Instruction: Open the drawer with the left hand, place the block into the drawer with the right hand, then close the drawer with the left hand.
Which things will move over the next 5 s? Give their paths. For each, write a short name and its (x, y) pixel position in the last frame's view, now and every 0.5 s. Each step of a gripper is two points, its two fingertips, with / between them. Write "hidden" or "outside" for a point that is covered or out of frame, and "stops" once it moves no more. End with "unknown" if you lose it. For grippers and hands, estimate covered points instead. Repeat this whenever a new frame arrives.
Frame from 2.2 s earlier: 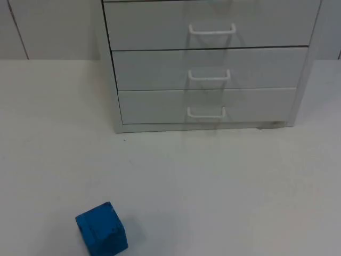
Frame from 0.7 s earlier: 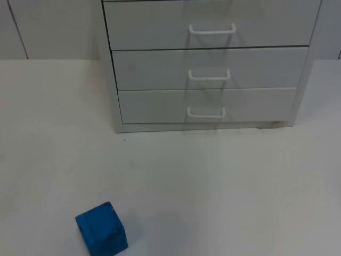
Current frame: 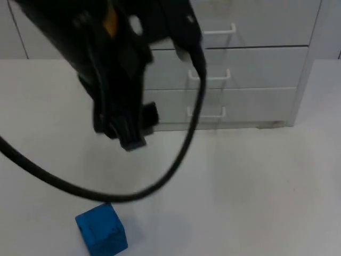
white drawer with handle: (207, 106) (207, 106) (207, 106) (207, 106) (207, 106) (209, 121) (212, 139) (212, 143) (213, 143) stops
robot's left gripper: (131, 87)/(142, 131) (188, 115)/(187, 156) (214, 119)/(213, 156) (222, 120)/(220, 155) (214, 120)/(215, 154) (214, 146)/(214, 148) (220, 204)/(220, 207) (221, 215)/(221, 218) (224, 209)/(222, 235) (231, 181)/(232, 226) (232, 158)/(246, 206)

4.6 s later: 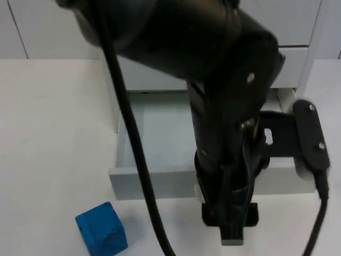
robot's left gripper: (229, 181)/(232, 228) (231, 148)/(247, 196) (159, 123)/(188, 148) (51, 96)/(91, 108) outside outside outside stops
robot's right gripper: outside outside outside outside outside outside outside (175, 179)/(200, 117) (120, 212)/(112, 149) (103, 246)/(90, 190) (99, 250)/(90, 211)

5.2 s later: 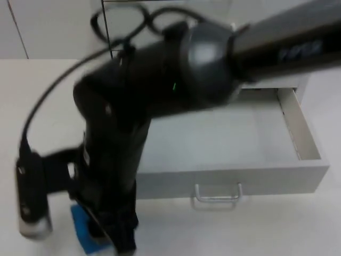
blue block: (96, 223) (98, 113) (221, 114) (245, 114) (224, 130) (219, 144) stops
robot's right gripper: (93, 238)/(86, 206) (91, 112)/(109, 84) (214, 119)/(237, 99) (235, 116)/(262, 99) (209, 136)/(235, 124) (205, 151)/(231, 140) (200, 107)/(240, 98) (264, 106)/(311, 94) (310, 114)/outside outside outside

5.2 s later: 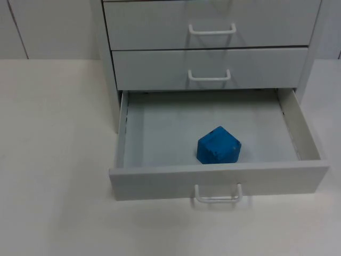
white drawer with handle: (215, 143) (215, 143) (215, 143) (215, 143) (215, 143) (215, 143) (215, 143) (215, 143) (215, 143) (213, 138) (210, 123)
robot's left gripper: outside outside outside outside (108, 90)/(108, 90) (181, 141)/(181, 141) (198, 173)/(198, 173) (215, 189)/(215, 189) (213, 200)/(213, 200) (216, 189)/(216, 189) (198, 141)/(198, 141)

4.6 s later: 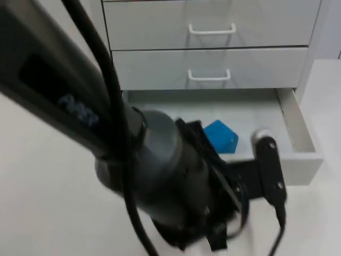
white drawer with handle: (213, 137) (210, 120) (207, 107) stops
robot's left gripper: (211, 183)/(211, 183) (198, 136)/(198, 136) (194, 113)/(194, 113) (185, 128)/(185, 128) (180, 159)/(180, 159) (31, 52)/(31, 52) outside outside outside stops

